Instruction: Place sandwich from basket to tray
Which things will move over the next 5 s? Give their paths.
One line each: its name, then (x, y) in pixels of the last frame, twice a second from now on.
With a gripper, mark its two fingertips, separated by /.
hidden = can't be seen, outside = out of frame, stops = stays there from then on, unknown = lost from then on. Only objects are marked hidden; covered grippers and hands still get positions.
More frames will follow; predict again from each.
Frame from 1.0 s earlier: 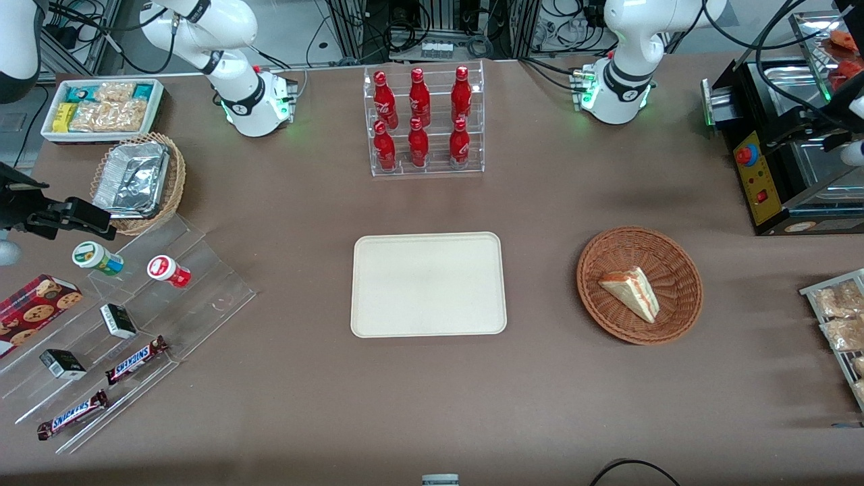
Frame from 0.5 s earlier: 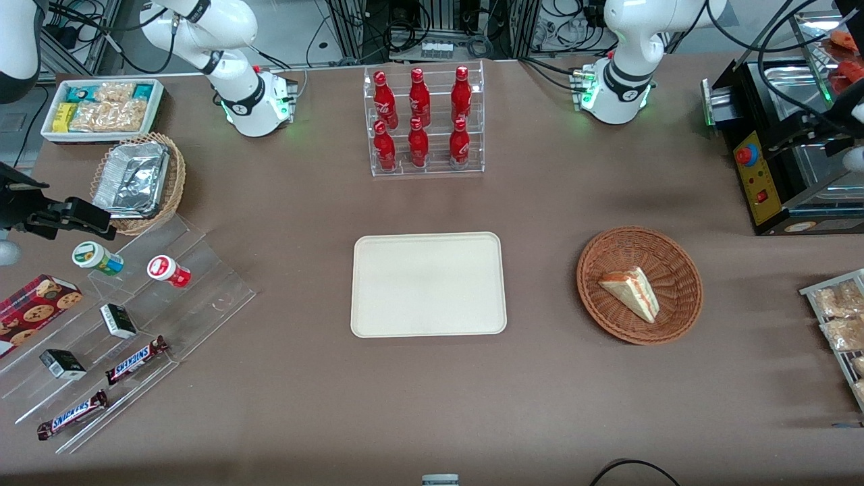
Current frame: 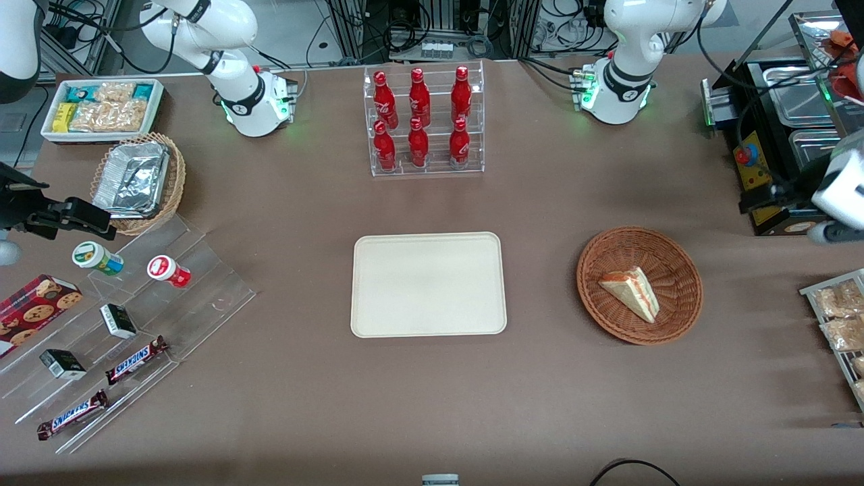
triangular sandwich: (632, 292) (632, 292) (632, 292) (632, 292) (632, 292) (632, 292) (635, 297) (622, 283) (546, 273) (466, 268) (441, 273)
gripper: (742, 209)/(793, 204) (689, 260)/(731, 244) (646, 282)/(677, 259) (623, 288)/(649, 265) (620, 286)/(645, 262) (620, 291)/(638, 273) (629, 291)/(635, 285) (620, 269)/(625, 265) (535, 249)/(541, 246) (456, 241)/(462, 240) (433, 249)/(439, 249)

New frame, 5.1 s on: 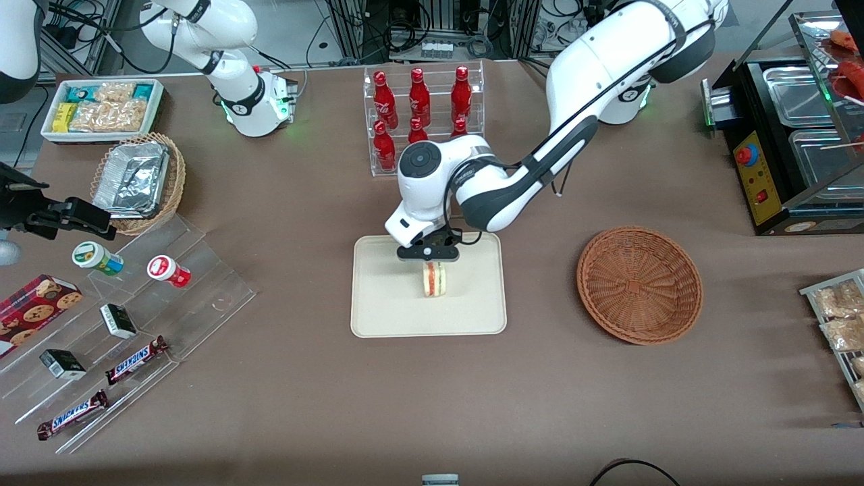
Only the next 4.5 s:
gripper: (431, 253)/(437, 253) (426, 271)/(432, 271) (420, 273)/(436, 273) (412, 271)/(449, 268) (451, 258)/(492, 245) (526, 244)/(571, 223) (603, 225)/(653, 205) (700, 194)/(758, 181) (775, 159)/(835, 155) (765, 149)/(823, 146)

